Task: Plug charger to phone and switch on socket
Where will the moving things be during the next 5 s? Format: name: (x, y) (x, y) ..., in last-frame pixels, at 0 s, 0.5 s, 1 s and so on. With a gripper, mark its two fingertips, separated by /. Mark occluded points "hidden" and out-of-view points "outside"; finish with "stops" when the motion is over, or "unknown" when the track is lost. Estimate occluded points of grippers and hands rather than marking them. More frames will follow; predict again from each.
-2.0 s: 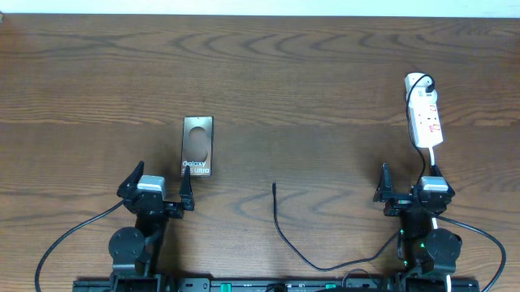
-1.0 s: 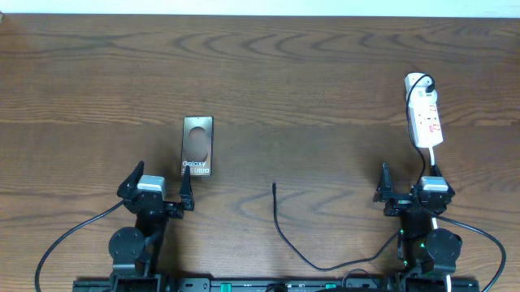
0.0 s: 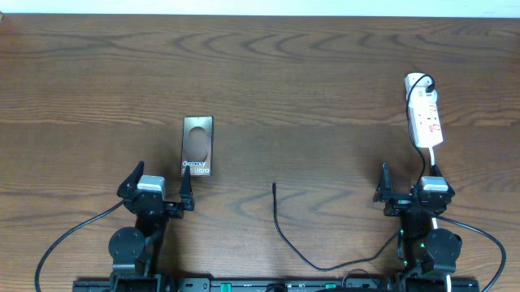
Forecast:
robot's left gripper: (145, 164)/(188, 170) (145, 164)/(188, 170) (146, 165)/(188, 171) (145, 137)/(187, 142) (146, 126)/(187, 127) (149, 132)/(187, 132) (148, 133)/(189, 134) (150, 127)/(191, 127) (154, 130)/(193, 130) (163, 136)/(200, 136) (172, 138)/(208, 140)

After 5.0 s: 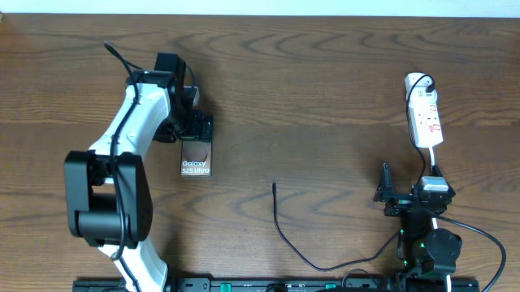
robot's left gripper: (172, 138)/(208, 140) (175, 143)/(210, 145) (181, 143)/(216, 146) (182, 141)/(217, 145) (182, 140)/(217, 144) (181, 144)/(216, 148) stops

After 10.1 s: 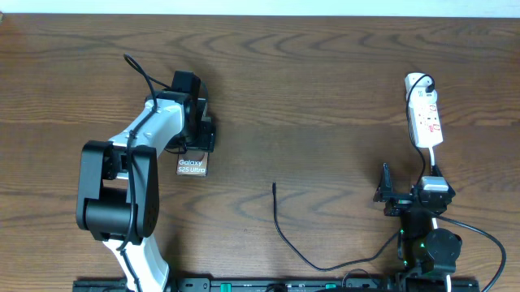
Galaxy S25 Ultra phone: (194, 146) (195, 147) (201, 150) (209, 151) (226, 147) (251, 134) (255, 125) (257, 118) stops
robot's left gripper: (183, 146)/(210, 149) (184, 147)/(210, 149) (189, 151)/(215, 152) (197, 152)/(223, 152) (217, 151)/(240, 148) (244, 140)/(260, 130) (249, 134)/(258, 112) (255, 128)/(259, 102) stops

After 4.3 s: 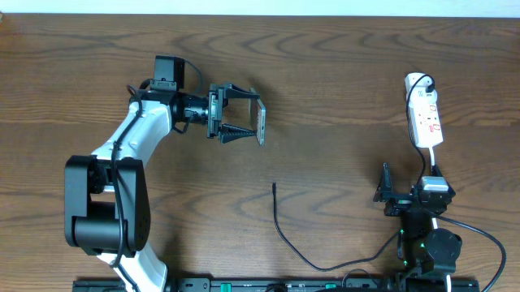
Galaxy S25 Ultra phone: (258, 116) (258, 116) (258, 116) (258, 116) (258, 115) (258, 115) (258, 115) (258, 115) (258, 112) (258, 110) (257, 104)
robot's left gripper: (256, 130)/(259, 99) (256, 130)/(259, 98) (256, 130)/(259, 98) (256, 130)/(259, 98) (256, 129)/(259, 98) (256, 128)/(259, 98) (256, 128)/(259, 98) (256, 128)/(259, 98) (256, 125)/(259, 96) (256, 122)/(259, 94) (254, 116)/(259, 89)
robot's right gripper: (385, 165)/(430, 167) (385, 165)/(430, 167) (385, 165)/(430, 167) (385, 165)/(430, 167) (385, 165)/(430, 167) (385, 165)/(430, 167) (385, 165)/(430, 167) (385, 165)/(430, 167) (373, 166)/(417, 161) (358, 150)/(396, 135) (334, 113)/(349, 104)

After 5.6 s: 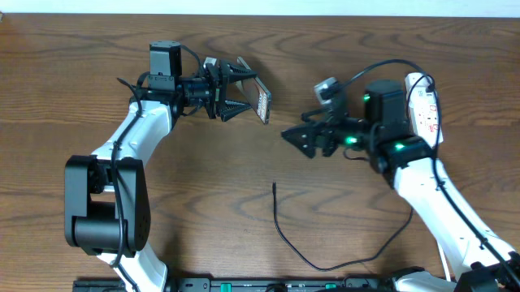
Galaxy S25 Ultra phone: (253, 91) (260, 90) (267, 85) (281, 90) (290, 95) (294, 98) (295, 100) (307, 90) (314, 62) (284, 66) (271, 68)
robot's left gripper: (251, 101)/(256, 75) (259, 104)/(265, 78) (266, 100)/(271, 72) (279, 106)/(286, 79) (287, 111)/(295, 84) (293, 115)/(301, 88) (292, 114)/(301, 88) (286, 106)/(294, 73) (260, 79)/(261, 49) (258, 49)/(255, 19) (272, 51)/(270, 21)
robot's right gripper: (282, 133)/(300, 118) (270, 121)/(295, 106) (272, 113)/(297, 104) (273, 112)/(296, 104) (278, 113)/(297, 108) (284, 112)/(296, 109) (296, 109)/(296, 109) (311, 98)/(311, 98) (319, 69)/(319, 69) (293, 68)/(293, 69) (275, 76)/(275, 76)

